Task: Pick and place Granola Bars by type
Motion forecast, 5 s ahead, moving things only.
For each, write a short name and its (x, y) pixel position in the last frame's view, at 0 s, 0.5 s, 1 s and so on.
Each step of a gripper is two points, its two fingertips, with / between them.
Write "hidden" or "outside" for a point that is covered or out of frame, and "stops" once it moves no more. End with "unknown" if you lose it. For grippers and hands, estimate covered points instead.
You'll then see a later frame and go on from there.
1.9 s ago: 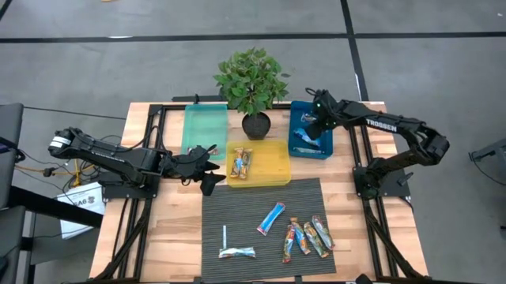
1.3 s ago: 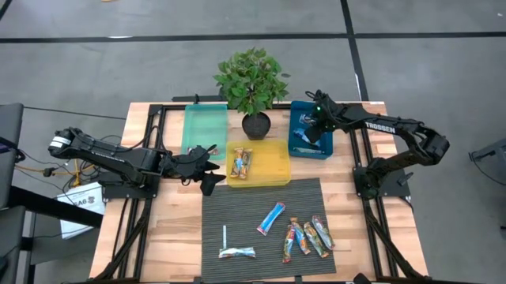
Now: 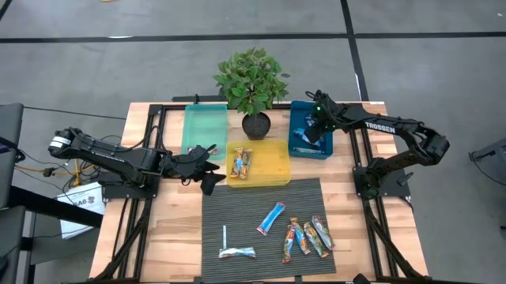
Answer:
robot's left gripper: (220, 168)/(226, 176) (225, 169)/(228, 182) (218, 178)/(217, 192) (202, 178)/(199, 191) (196, 177)/(191, 191) (195, 182)/(190, 196) stops
robot's right gripper: (314, 127)/(319, 124) (310, 131)/(315, 127) (300, 128)/(304, 124) (293, 133)/(297, 128) (283, 135)/(286, 131) (276, 148)/(278, 143) (277, 178)/(277, 171) (278, 197)/(277, 190) (291, 218)/(287, 211) (281, 213)/(274, 203) (297, 216)/(298, 202)

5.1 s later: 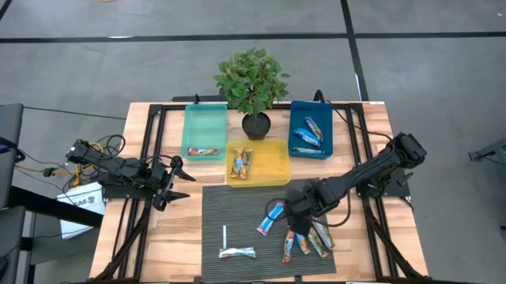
gold and light blue granola bar: (300, 236) (300, 236) (300, 236) (300, 236) (300, 236) (300, 237) (299, 237) (299, 235) (296, 221) (289, 194) (286, 169)
robot's right gripper: (297, 218)/(302, 205) (302, 225)/(313, 217) (300, 250)/(311, 242) (296, 241)/(307, 234) (298, 239)/(306, 233) (298, 239)/(302, 236) (295, 241)/(299, 238) (297, 240)/(297, 240) (294, 221)/(294, 221) (288, 194)/(288, 194) (283, 170)/(283, 170)

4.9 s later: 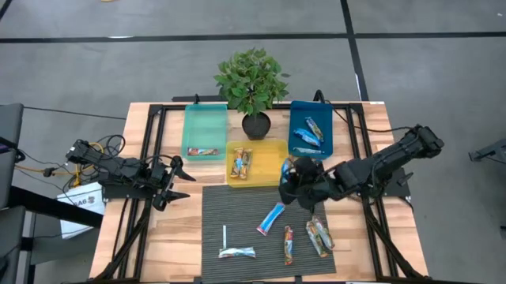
gold and light blue granola bar: (286, 171) (283, 161) (273, 159) (259, 154) (249, 150) (253, 157) (254, 162) (253, 164) stops
robot's right gripper: (284, 174)/(285, 174) (281, 165)/(281, 164) (271, 162)/(272, 162) (251, 158)/(251, 157) (248, 154)/(248, 154) (254, 157)/(255, 157) (253, 163)/(253, 163) (254, 162)/(255, 162) (253, 163)/(257, 162) (254, 169)/(258, 167) (273, 188)/(276, 184)

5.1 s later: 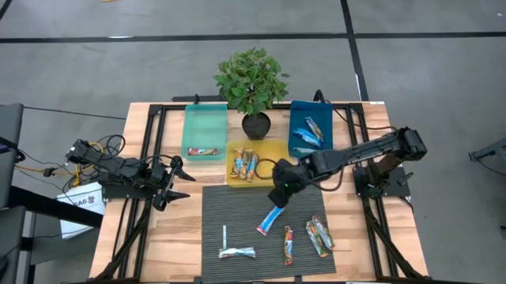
robot's right gripper: (279, 192)/(282, 188) (297, 217)/(301, 214) (312, 236)/(316, 233) (313, 237)/(317, 234) (308, 243)/(318, 237) (307, 244)/(318, 236) (312, 241)/(322, 233) (311, 243)/(322, 235) (310, 242)/(319, 236) (309, 242)/(316, 237) (311, 240)/(314, 238)

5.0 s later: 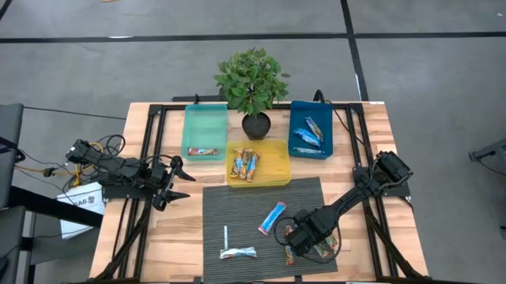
gold and green granola bar: (315, 241) (315, 241) (305, 224) (292, 203) (280, 181) (275, 165) (270, 149) (272, 135) (273, 139) (269, 151) (269, 153)
robot's right gripper: (311, 240)/(314, 238) (310, 239)/(313, 237) (298, 225)/(302, 223) (288, 194)/(291, 193) (277, 182)/(279, 180) (275, 176)/(277, 174) (268, 148)/(270, 146) (269, 136)/(272, 133) (273, 139)/(276, 137) (268, 152)/(271, 150) (268, 151)/(271, 150)

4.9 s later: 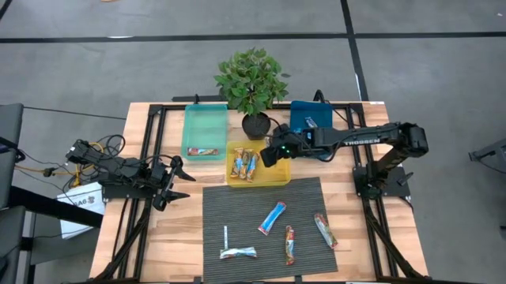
gold and green granola bar: (269, 151) (268, 160) stops
robot's right gripper: (268, 151)/(272, 149) (265, 162)/(268, 161) (263, 169)/(267, 168) (256, 167)/(261, 167) (241, 162)/(246, 161) (241, 162)/(246, 162) (240, 175)/(244, 174) (239, 195)/(242, 192) (254, 240)/(252, 230) (262, 239)/(259, 224) (253, 248)/(251, 234)

